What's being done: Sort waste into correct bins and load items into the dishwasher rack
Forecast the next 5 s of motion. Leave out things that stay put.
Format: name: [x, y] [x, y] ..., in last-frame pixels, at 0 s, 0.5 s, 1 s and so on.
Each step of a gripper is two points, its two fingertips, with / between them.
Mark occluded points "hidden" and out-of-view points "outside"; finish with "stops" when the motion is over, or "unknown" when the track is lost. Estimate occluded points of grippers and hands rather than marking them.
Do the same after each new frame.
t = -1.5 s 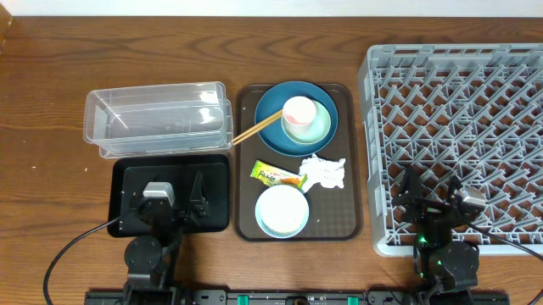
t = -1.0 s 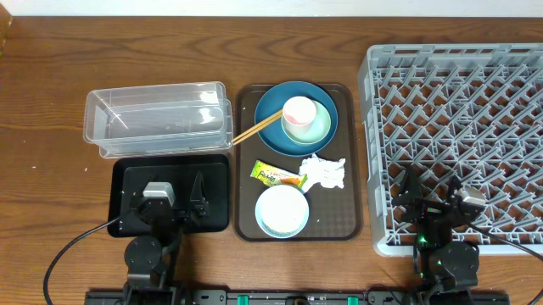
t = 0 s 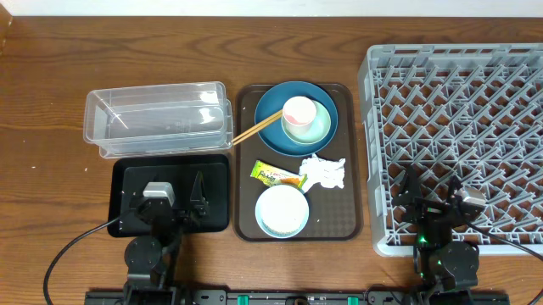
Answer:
left gripper: [138, 186]/[199, 173] [138, 186]/[199, 173] [138, 186]/[199, 173] [138, 186]/[199, 173] [138, 186]/[199, 173] [138, 186]/[199, 173] [147, 188]/[212, 184] [155, 195]/[218, 204] [221, 190]/[252, 217] [263, 197]/[285, 219] [293, 197]/[315, 219]

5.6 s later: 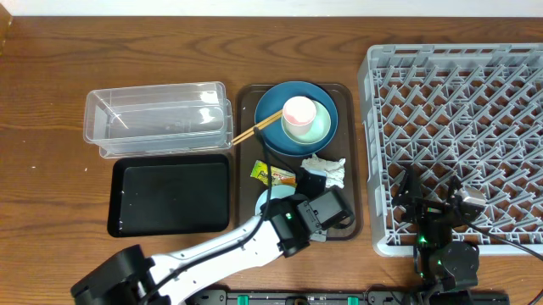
light blue bowl: [282, 211] [281, 211] [280, 211] [278, 209] [276, 208] [272, 204] [250, 194] [212, 188] [188, 190] [177, 192] [176, 191]
white rice: hidden hidden [280, 211] [278, 210] [276, 209] [272, 206] hidden [188, 193] [180, 196] [169, 199] [163, 203]
left gripper: [298, 202]/[322, 219] [298, 203]/[321, 217] [298, 205]/[318, 215] [296, 206]/[307, 212] [294, 206]/[303, 210] [291, 202]/[299, 207] [267, 188]/[275, 192] [227, 177]/[234, 177] [200, 178]/[205, 175] [185, 180]/[190, 176] [179, 177]/[183, 173]

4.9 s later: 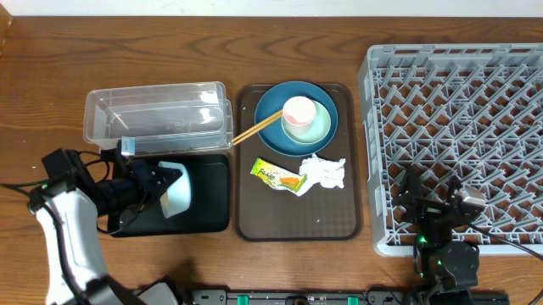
light blue bowl: [174, 190] [182, 197] [182, 190] [183, 182] [187, 178] [192, 177] [193, 173] [187, 174] [178, 180] [206, 194] [234, 210]
white rice: [164, 199] [159, 219] [164, 216] [167, 213] [169, 210] [170, 210] [172, 207] stops
left gripper: [178, 176]/[182, 172] [181, 182]/[185, 176] [179, 177]/[183, 171] [178, 170]/[182, 164] [181, 166]/[184, 160] [185, 165]/[188, 159] [185, 161]/[189, 155] [185, 161]/[189, 156] [190, 169]/[195, 165] [225, 187]/[232, 186] [254, 204]/[262, 207]

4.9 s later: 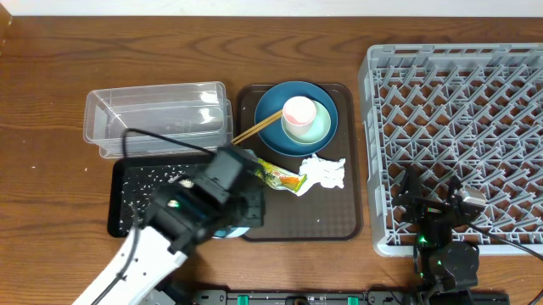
light blue bowl: [232, 210] [246, 211] [260, 212] [268, 213] stops
left gripper: [251, 204]/[259, 207] [265, 206]/[273, 209] [279, 207]/[287, 211] [286, 208]/[297, 213] [279, 189]/[300, 198] [277, 170]/[301, 184] [277, 166]/[299, 183] [272, 163]/[288, 186] [270, 162]/[283, 186] [271, 166]/[280, 183] [272, 170]/[278, 179]

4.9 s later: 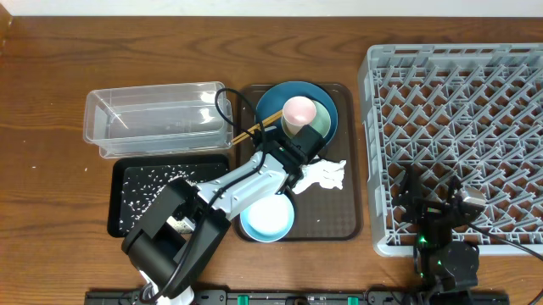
left gripper: [272, 170]/[278, 179] [272, 169]/[278, 178] [271, 170]/[278, 178] [271, 170]/[278, 179] [269, 167]/[280, 178] [264, 161]/[282, 181] [261, 162]/[282, 192] [263, 164]/[281, 191] [271, 173]/[277, 181] [271, 172]/[277, 179] [269, 160]/[274, 167]

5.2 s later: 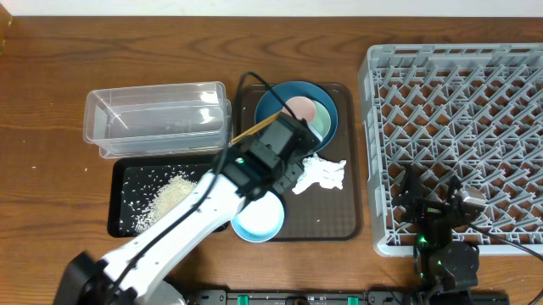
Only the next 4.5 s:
left gripper: [267, 155]/[273, 161] [208, 117]/[215, 119] [184, 116]/[196, 119] [230, 134]/[248, 145] [276, 152]/[300, 171] [305, 163]/[333, 186] [308, 164]/[333, 186] [316, 171]/[323, 177] [283, 148]/[290, 154] [256, 130]/[263, 135]

